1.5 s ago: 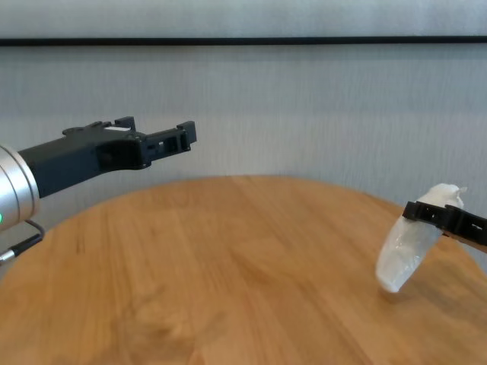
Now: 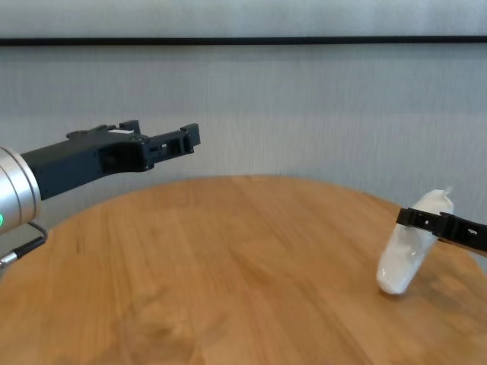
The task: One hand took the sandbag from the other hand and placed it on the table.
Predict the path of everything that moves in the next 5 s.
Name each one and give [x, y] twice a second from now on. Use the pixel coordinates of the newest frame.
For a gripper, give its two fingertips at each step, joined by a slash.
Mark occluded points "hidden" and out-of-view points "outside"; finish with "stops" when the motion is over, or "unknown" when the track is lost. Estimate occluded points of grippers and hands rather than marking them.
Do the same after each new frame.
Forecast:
white sandbag: [413, 241] [420, 245] [428, 250] [432, 252] stops
robot's left gripper: [135, 113]/[190, 115] [135, 112]/[190, 114] [135, 112]/[190, 114] [135, 112]/[190, 114] [135, 112]/[190, 114] [135, 112]/[190, 114] [135, 112]/[190, 114] [133, 112]/[188, 114] [116, 113]/[171, 114] [90, 113]/[146, 114] [80, 113]/[137, 114]
robot's right gripper: [400, 211]/[435, 227] [397, 209]/[440, 229] [397, 208]/[440, 229] [397, 208]/[440, 229] [396, 208]/[439, 228] [378, 189]/[422, 206] [335, 159]/[383, 166] [294, 135]/[345, 137] [273, 119]/[325, 119] [249, 112]/[302, 110] [235, 110]/[288, 109]

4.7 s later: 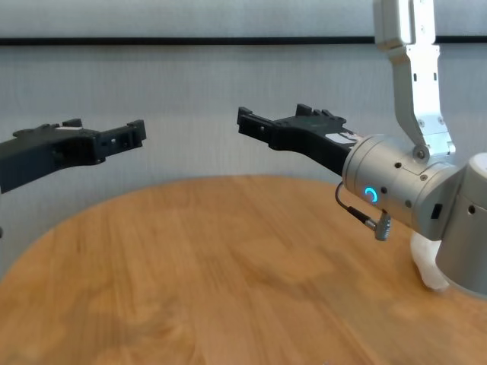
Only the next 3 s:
robot's right gripper: [242, 111]/[295, 109] [232, 111]/[285, 109] [228, 115]/[281, 113] stops

